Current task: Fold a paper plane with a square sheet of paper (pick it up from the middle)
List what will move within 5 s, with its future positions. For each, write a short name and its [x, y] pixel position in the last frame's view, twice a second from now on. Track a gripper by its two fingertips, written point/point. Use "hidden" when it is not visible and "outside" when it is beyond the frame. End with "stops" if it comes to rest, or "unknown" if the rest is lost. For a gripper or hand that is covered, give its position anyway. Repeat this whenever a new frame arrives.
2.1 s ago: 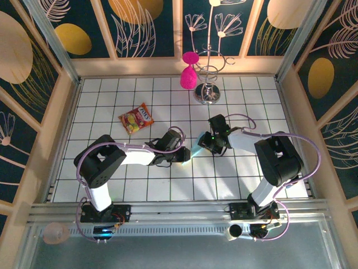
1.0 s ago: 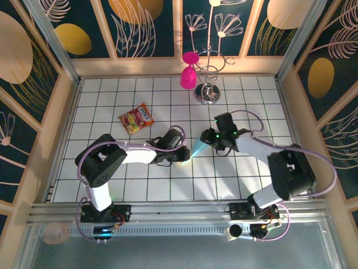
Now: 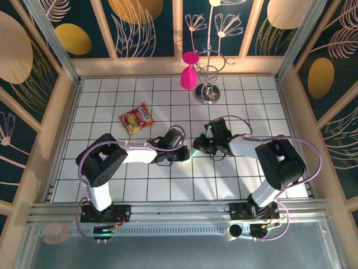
light blue folded paper: [196, 147] [195, 146] [194, 145] [193, 145] [192, 145] [192, 145] [190, 145] [189, 146] stops
robot's left gripper: [186, 155]/[188, 155] [186, 155]/[187, 155] [185, 154]/[187, 154] [188, 146]/[189, 146] [191, 151]/[191, 151] [189, 153]/[189, 153] [188, 154]/[188, 154] [179, 161]/[179, 161] [180, 154]/[180, 154] [180, 158]/[180, 158] [179, 159]/[179, 159]
robot's right gripper: [193, 146]/[195, 147] [193, 148]/[195, 149] [193, 148]/[195, 148] [192, 146]/[192, 147] [191, 146]/[191, 146] [191, 146]/[191, 146] [191, 146]/[191, 146] [191, 146]/[191, 146] [184, 150]/[185, 150] [185, 150]/[185, 150] [189, 139]/[190, 139]

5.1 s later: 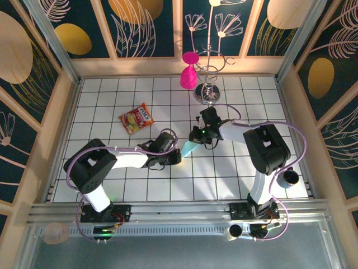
robot's left gripper: [180, 159]/[180, 159] [183, 153]/[183, 153] [184, 150]/[184, 150] [184, 149]/[184, 149] [184, 150]/[184, 150] [183, 150]/[183, 150] [183, 144]/[186, 144] [155, 142]/[168, 139] [147, 146]/[163, 142] stops
robot's right gripper: [190, 140]/[190, 140] [190, 141]/[190, 141] [190, 140]/[190, 140] [191, 143]/[191, 143] [191, 146]/[191, 146] [209, 133]/[209, 133] [201, 134]/[203, 135] [187, 137]/[198, 142] [186, 143]/[196, 149] [190, 146]/[195, 149] [194, 146]/[194, 146]

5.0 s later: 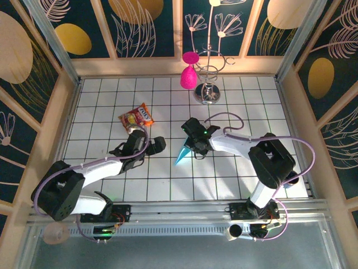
light blue folded paper: [187, 146] [178, 137] [173, 143] [175, 144] [178, 144] [179, 144] [178, 141] [178, 142] stops
robot's left gripper: [146, 146]/[162, 141] [138, 138]/[153, 130] [148, 143]/[158, 137] [162, 145]/[167, 142] [169, 142]/[172, 140] [172, 144]/[174, 143] [169, 140]/[169, 140] [166, 143]/[166, 143] [161, 141]/[166, 139] [170, 148]/[174, 146] [171, 150]/[177, 148]
robot's right gripper: [194, 146]/[194, 146] [178, 127]/[178, 127] [180, 140]/[180, 140] [185, 142]/[185, 142] stops

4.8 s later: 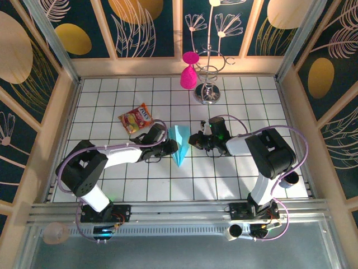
light blue folded paper: [180, 143] [181, 143] [183, 144] [183, 144] [182, 144] [181, 143] [179, 141] [178, 140] [177, 139] [177, 137] [176, 133]
robot's left gripper: [171, 149]/[176, 147] [174, 151]/[179, 149] [177, 151]/[184, 149] [177, 152]/[184, 150] [176, 152]/[181, 150] [178, 148]/[179, 148] [174, 141]/[175, 141] [171, 145]/[176, 145] [173, 146]/[174, 146] [170, 142]/[172, 142] [168, 143]/[174, 144]
robot's right gripper: [188, 141]/[188, 141] [188, 141]/[188, 141] [188, 142]/[188, 142] [188, 142]/[188, 142] [188, 142]/[188, 142] [187, 142]/[189, 143] [196, 129]/[202, 132] [200, 132]/[206, 135] stops

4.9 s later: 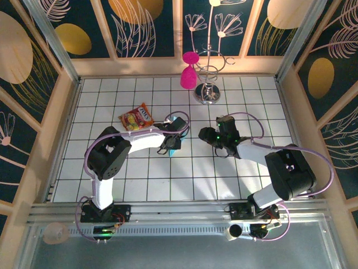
light blue folded paper: [176, 136] [176, 125] [176, 114] [175, 113] [175, 113] stops
robot's left gripper: [168, 143]/[174, 144] [167, 139]/[174, 139] [169, 121]/[176, 121] [166, 120]/[172, 119] [167, 119]/[174, 118] [158, 105]/[170, 101] [107, 124]/[126, 115] [85, 133]/[105, 123] [88, 129]/[107, 122] [92, 126]/[111, 121] [94, 123]/[114, 119]
robot's right gripper: [200, 134]/[207, 137] [200, 133]/[207, 136] [203, 129]/[211, 133] [204, 130]/[212, 134] [205, 131]/[212, 135] [213, 123]/[224, 128] [250, 112]/[268, 123] [252, 127]/[270, 136] [248, 120]/[267, 125] [244, 120]/[263, 124] [244, 120]/[263, 124]

